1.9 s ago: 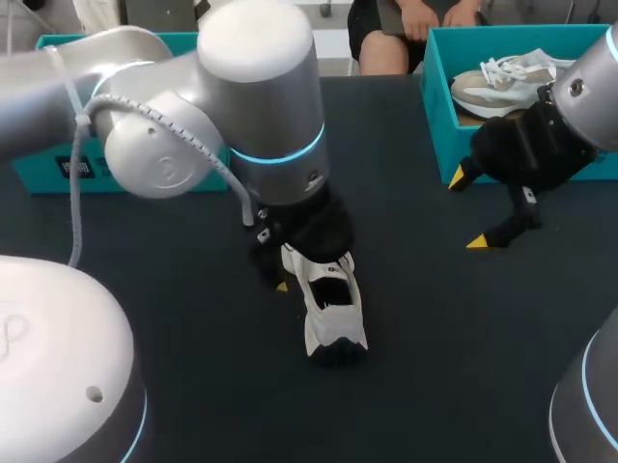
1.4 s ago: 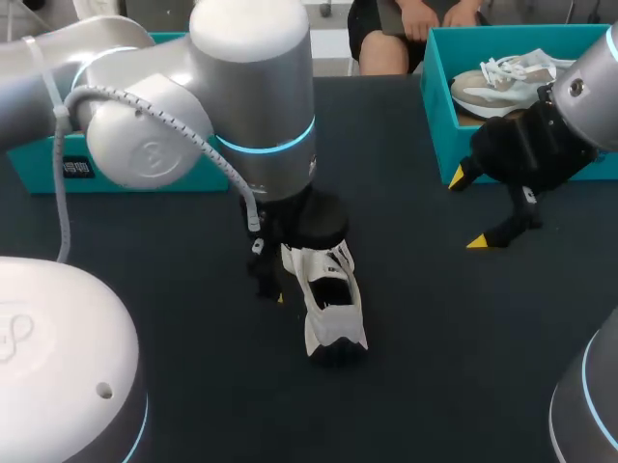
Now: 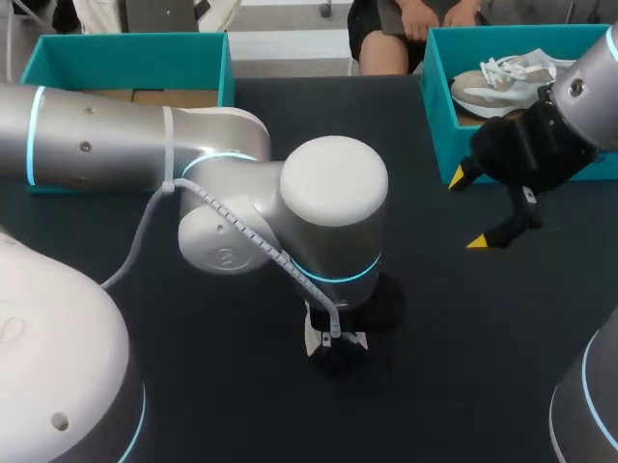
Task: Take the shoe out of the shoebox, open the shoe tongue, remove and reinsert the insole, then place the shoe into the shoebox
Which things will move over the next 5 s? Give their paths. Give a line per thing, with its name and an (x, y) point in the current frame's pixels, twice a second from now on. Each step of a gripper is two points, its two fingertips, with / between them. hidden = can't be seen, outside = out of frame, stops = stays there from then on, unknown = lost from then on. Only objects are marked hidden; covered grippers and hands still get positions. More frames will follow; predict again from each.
white sneaker with black logo: (323, 287) (324, 285) (318, 268) (303, 236) (288, 216) (273, 196) (250, 158) (174, 107) (88, 59) (91, 61) (56, 44)
robot's left gripper: (335, 322)/(336, 374) (337, 337)/(339, 361) (330, 347)/(332, 355) (315, 307)/(315, 316) (288, 259)/(287, 268) (280, 256)/(279, 265) (240, 219)/(237, 227) (155, 155)/(150, 162) (64, 104)/(59, 109) (63, 104)/(57, 109) outside

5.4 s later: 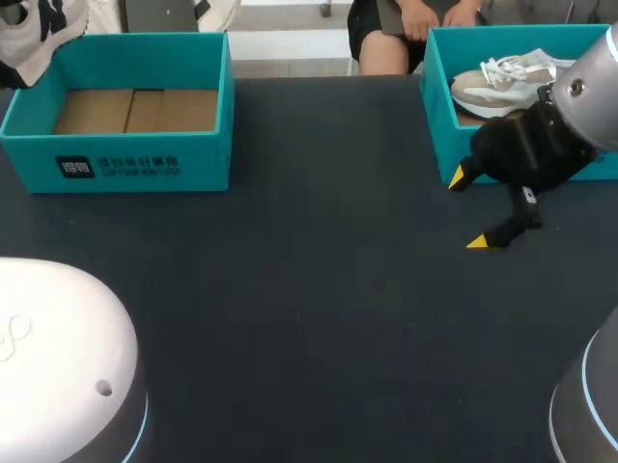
white sneaker with black logo: (29, 31) (29, 25) (37, 19) (51, 34) (52, 50) (71, 49) (95, 74) (114, 98) (117, 118) (120, 133) (121, 138)
robot's left gripper: outside outside outside outside outside outside (26, 75)/(16, 73) (44, 101)/(35, 99) (46, 122)/(37, 120) (51, 144)/(42, 142) (53, 156)/(44, 154)

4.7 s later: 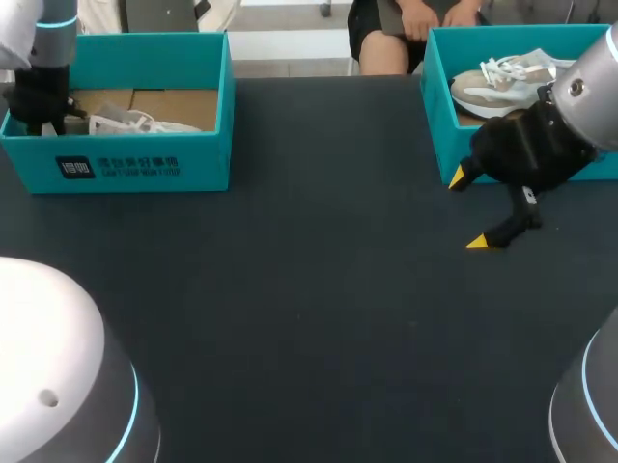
robot's left gripper: (52, 153)/(43, 151) (59, 158)/(43, 154) (63, 149)/(41, 145) (68, 150)/(34, 143) (65, 137)/(29, 130) (51, 112)/(18, 108) (21, 85)/outside (22, 99)/outside (22, 118)/outside stops
robot's right gripper: (472, 249)/(455, 197) (472, 249)/(455, 197) (472, 249)/(455, 197) (472, 249)/(455, 197) (472, 249)/(455, 197) (472, 249)/(455, 197) (472, 249)/(455, 197) (478, 189)/(484, 142) (503, 128)/(531, 95) (498, 131)/(530, 99) (544, 91)/(589, 76)

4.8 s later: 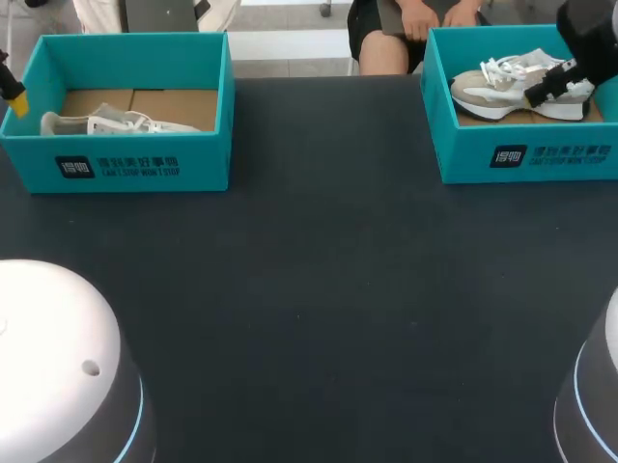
beige and white sneaker: (525, 87) (525, 87) (525, 87) (525, 87) (525, 87) (527, 83) (530, 75) (534, 60) (521, 29) (495, 25) (470, 42)
robot's right gripper: (524, 110)/(565, 87) (555, 63)/(603, 60) (565, 50)/(612, 55) (570, 58)/(609, 59) (571, 73)/(605, 74) (572, 82)/(601, 82) (583, 89)/(592, 89) (600, 70)/(607, 70) (599, 39)/(607, 39) (572, 33)/(580, 32) (552, 49)/(560, 47)

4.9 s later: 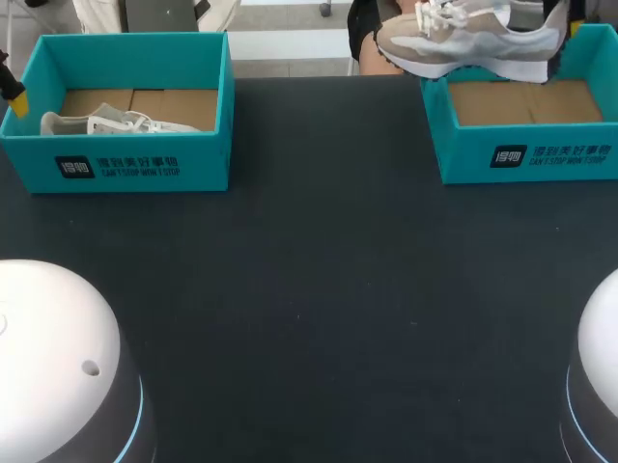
beige and white sneaker: (474, 39) (452, 55) (449, 60) (420, 94) (379, 145) (366, 162) (358, 176) (330, 233) (310, 277) (313, 295) (320, 297)
robot's right gripper: (558, 42)/(567, 41) (535, 63)/(544, 62) (537, 64)/(545, 63) (516, 95)/(525, 94) (472, 156)/(481, 155) (463, 168)/(472, 167) (459, 175)/(468, 175) (430, 232)/(440, 230) (399, 276)/(407, 274) (402, 287)/(409, 286) (403, 289)/(414, 287)

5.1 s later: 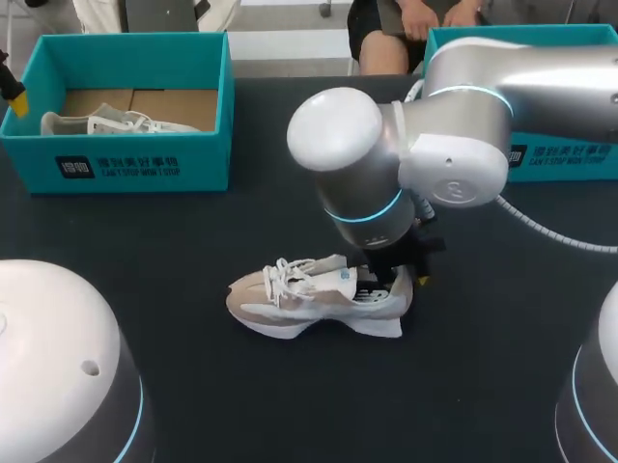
robot's right gripper: (399, 289)/(417, 285) (377, 265)/(431, 252) (387, 245)/(440, 219) (382, 256)/(428, 220) (395, 264)/(418, 211) (413, 280)/(421, 224) (431, 282)/(428, 228) (432, 280)/(429, 228) (446, 303)/(435, 251) (451, 311)/(443, 261) (451, 312)/(442, 262)

